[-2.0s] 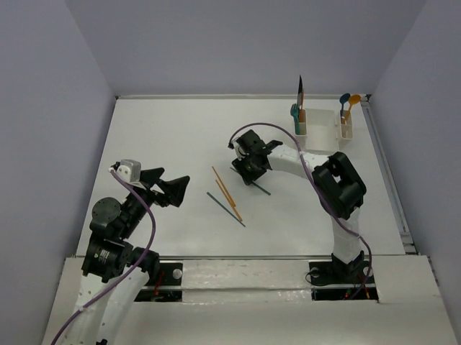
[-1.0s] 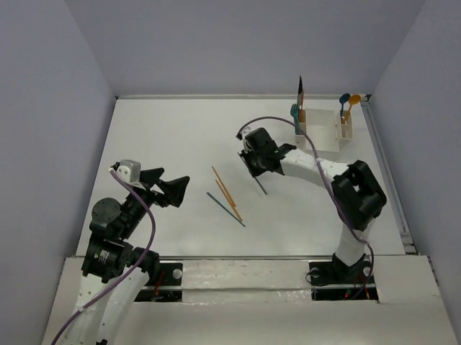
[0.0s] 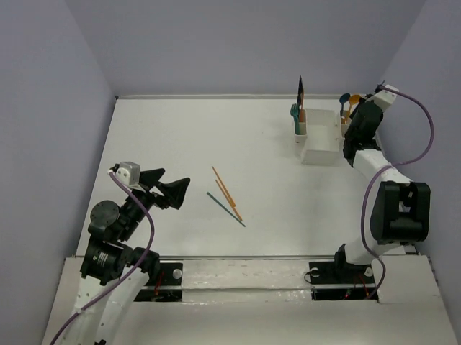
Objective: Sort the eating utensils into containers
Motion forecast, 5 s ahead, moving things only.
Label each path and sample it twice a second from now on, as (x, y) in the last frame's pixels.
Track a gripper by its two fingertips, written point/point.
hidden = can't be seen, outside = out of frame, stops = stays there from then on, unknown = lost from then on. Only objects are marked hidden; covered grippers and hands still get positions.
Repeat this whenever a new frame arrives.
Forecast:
dark blue chopstick: (366, 105) (363, 110) hidden hidden (353, 123) stops
orange chopstick: (224, 186) (224, 186) (224, 186) (224, 186) (224, 186) (224, 186) (224, 186) (226, 186) (229, 184) (244, 174) (299, 127)
right gripper: (359, 110)/(362, 111) (357, 115)/(359, 116) (351, 117)/(354, 119) (332, 113)/(349, 96) (240, 143)/(250, 137) (218, 177)/(225, 175) (220, 185)/(227, 182) (223, 184)/(226, 182) (227, 183)/(230, 182) (242, 174)/(245, 173) (297, 131)/(300, 132)

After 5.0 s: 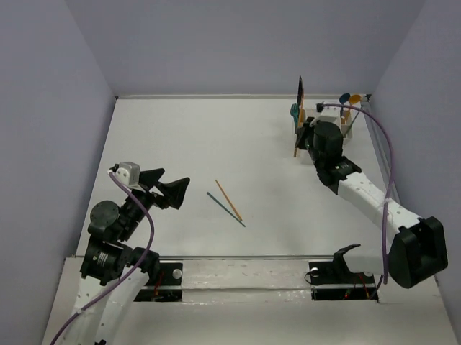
orange chopstick: (299, 127) (359, 103) (362, 102) (358, 107) hidden (352, 124) (352, 124) (352, 124) (352, 124) (352, 124) hidden
orange chopstick: (228, 200) (228, 200) (228, 200) (228, 200) (228, 200) (228, 200) (228, 200) (228, 200) (234, 195) (263, 169) (323, 128)
right gripper: (297, 131)/(300, 132) (353, 108)/(356, 109) (355, 109)/(358, 111) (348, 117)/(354, 113) (337, 124)/(353, 108) (300, 123)/(315, 104) (248, 163)/(263, 163) (230, 189)/(240, 186) (230, 193)/(236, 191) (261, 169)/(265, 167) (319, 131)/(322, 131)

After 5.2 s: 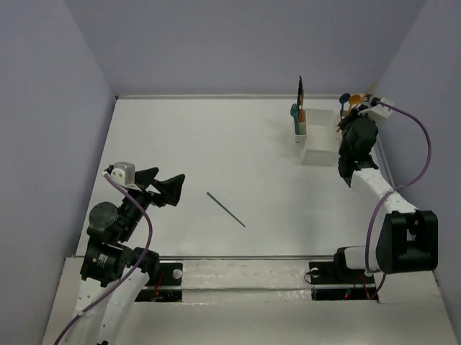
orange chopstick: (355, 108) (359, 111) (357, 115) hidden (352, 122) (352, 122) (352, 122) (352, 122) hidden hidden hidden
teal chopstick: (226, 209) (226, 209) (226, 209) (226, 209) (226, 209) (226, 209) (226, 209) (260, 175) (327, 116) (360, 101) (358, 101)
right gripper: (350, 112)/(353, 114) (353, 118)/(356, 119) (351, 121)/(354, 122) (310, 131)/(324, 123) (251, 165)/(262, 163) (218, 212)/(226, 202) (219, 207)/(224, 202) (257, 171)/(259, 170) (325, 115)/(328, 116) (355, 105)/(358, 107) (352, 110)/(355, 112)

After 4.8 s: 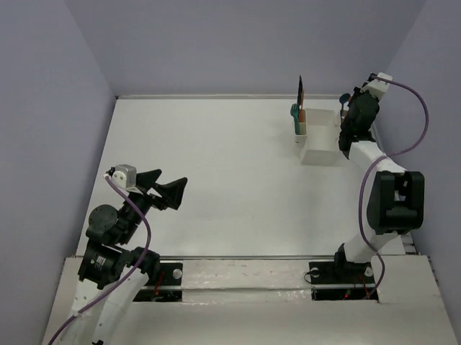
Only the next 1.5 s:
teal chopstick: (358, 101) hidden (352, 121) (352, 121)
right gripper: (353, 106)/(356, 108) (350, 117)/(353, 117) (341, 106)/(359, 93) (331, 119)/(346, 150)

